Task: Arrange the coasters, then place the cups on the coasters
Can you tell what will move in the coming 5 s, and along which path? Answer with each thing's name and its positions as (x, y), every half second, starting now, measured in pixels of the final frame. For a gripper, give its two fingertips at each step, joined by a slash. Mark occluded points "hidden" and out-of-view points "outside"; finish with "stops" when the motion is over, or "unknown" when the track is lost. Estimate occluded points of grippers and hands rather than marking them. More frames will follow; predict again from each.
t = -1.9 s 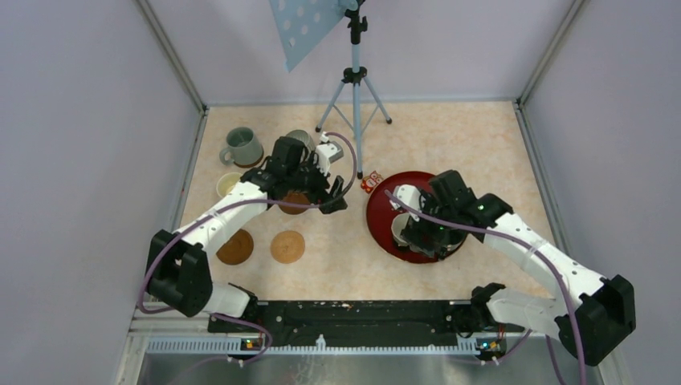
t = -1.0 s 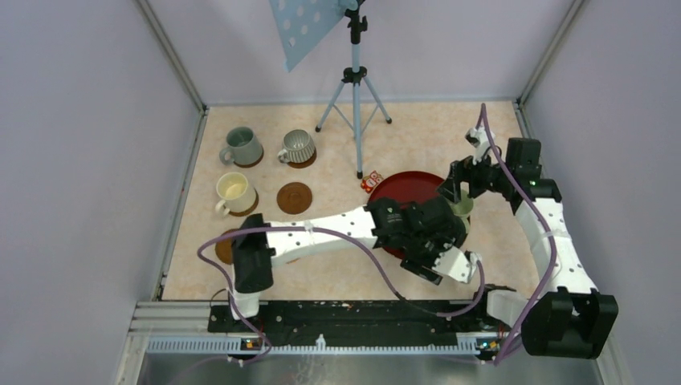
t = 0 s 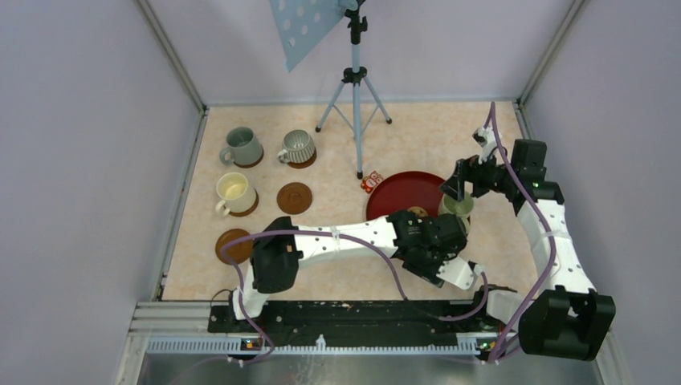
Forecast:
black mug with white interior: hidden hidden hidden hidden hidden (406, 231) (406, 231) (406, 230) (404, 220) (402, 213) (383, 188)
robot's left gripper: (430, 248)/(420, 268) (425, 252)/(417, 267) (417, 252)/(409, 267) (407, 246)/(398, 263) (405, 230)/(396, 261) (367, 224)/(382, 253) (380, 226)/(403, 248) (379, 222)/(403, 241) (374, 222)/(389, 235) (383, 224)/(385, 226) (366, 207)/(368, 210)

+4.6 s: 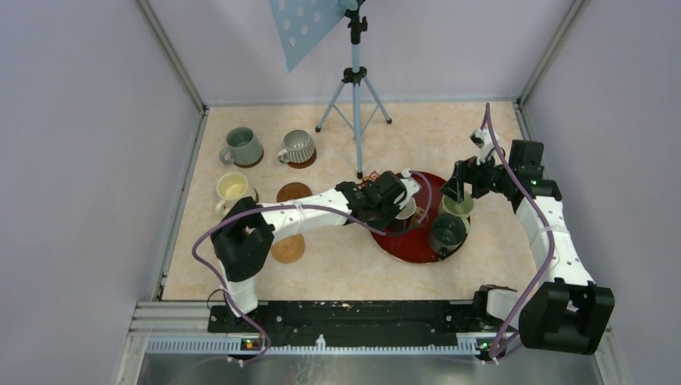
black mug with white interior: (402, 212) (376, 183) (312, 161) (297, 179) (292, 187) stops
robot's left gripper: (382, 223)/(385, 226) (357, 194)/(359, 197) (299, 176)/(302, 178) (281, 195)/(283, 198) (278, 198)/(280, 200) (277, 202)/(280, 204) (275, 198)/(284, 204) (274, 196)/(288, 206) (270, 197)/(289, 208) (278, 149)/(302, 167) (372, 205)/(383, 232)
robot's right gripper: (441, 189)/(462, 179) (441, 189)/(462, 179) (440, 190)/(461, 180) (440, 191)/(461, 181) (440, 192)/(460, 182) (440, 192)/(460, 182) (440, 192)/(460, 182) (440, 192)/(460, 182) (440, 192)/(460, 182) (440, 192)/(460, 182) (453, 180)/(480, 176)

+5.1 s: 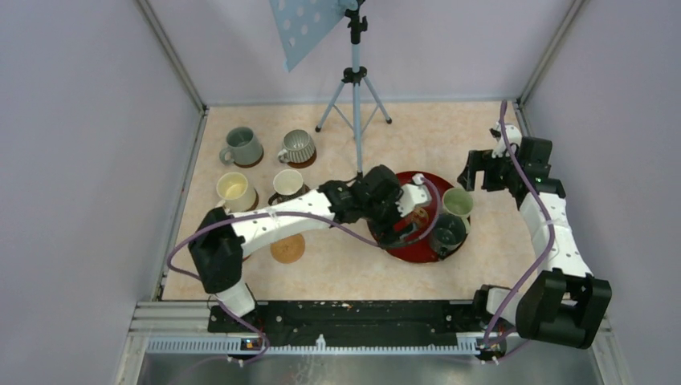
dark green mug: (448, 234) (448, 234) hidden (442, 229) (434, 224) (399, 208) (341, 214) (300, 217) (263, 222) (225, 229) (224, 233)
robot's left gripper: (390, 215)/(402, 243) (430, 237)/(451, 262) (422, 235)/(442, 252) (422, 232)/(432, 241) (419, 230)/(422, 233) (388, 212)/(389, 215) (323, 229)/(324, 232) (283, 227)/(285, 230) (248, 234)/(250, 237) (211, 244)/(213, 246) (211, 246)/(214, 249)
robot's right gripper: (459, 178)/(487, 176) (476, 175)/(507, 177) (477, 174)/(507, 177) (475, 175)/(505, 177) (474, 175)/(503, 177) (473, 175)/(502, 177) (471, 177)/(500, 178) stops

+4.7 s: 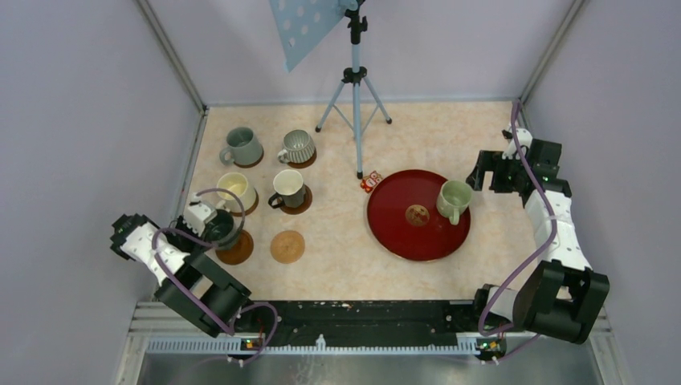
robot's left gripper: (207, 244)/(210, 246) (216, 252)/(219, 254) (216, 252)/(219, 255) (211, 247)/(226, 262) (205, 242)/(223, 262) (205, 210)/(224, 233) (300, 176)/(311, 202) (407, 189)/(424, 214) (429, 194)/(454, 214) (439, 207)/(463, 225) (434, 205)/(446, 213)
robot's right gripper: (468, 180)/(496, 180) (468, 180)/(496, 181) (468, 181)/(495, 181) (468, 181)/(495, 181) (467, 181)/(495, 181) (466, 181)/(493, 181) (466, 181)/(493, 182) (481, 175)/(510, 179) (497, 161)/(525, 171) stops

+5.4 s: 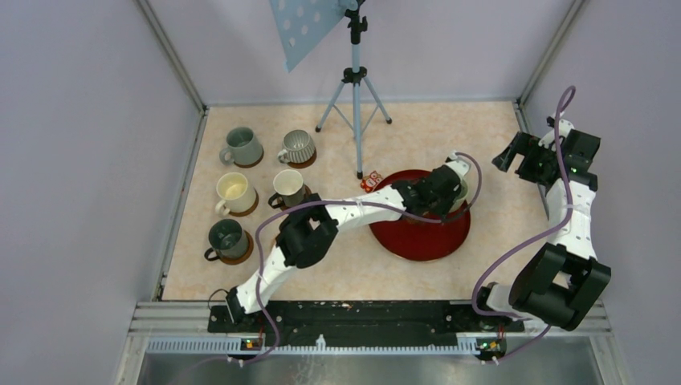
light green mug: (451, 195) (439, 195) (427, 195) (397, 197) (344, 204) (308, 216) (299, 225) (296, 230) (294, 232) (292, 236) (289, 238)
robot's left gripper: (434, 197)/(447, 206) (439, 204)/(442, 206) (417, 206)/(420, 208) (388, 206)/(390, 209) (331, 216)/(333, 219) (292, 223)/(294, 225) (282, 236)/(284, 238) (279, 239)/(281, 241) (277, 239)/(279, 242) (275, 240)/(279, 246) (272, 238)/(280, 252)

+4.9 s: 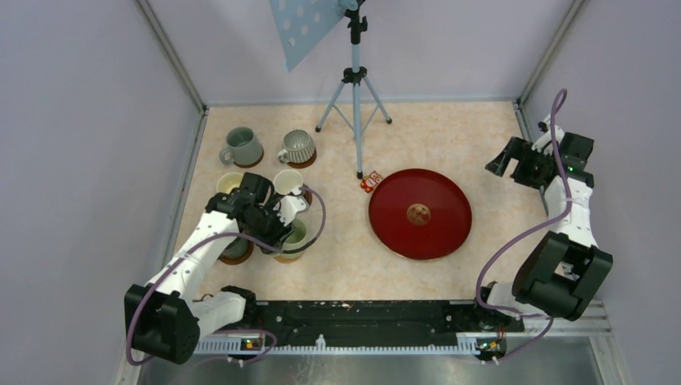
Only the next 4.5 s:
robot's left gripper: (272, 239)/(280, 250) (268, 239)/(278, 257) (265, 238)/(277, 258) (266, 234)/(278, 257) (266, 245)/(275, 262) (270, 252)/(273, 257) (269, 252)/(270, 253) (266, 252)/(267, 254) (266, 253)/(268, 257) (260, 243)/(275, 266)

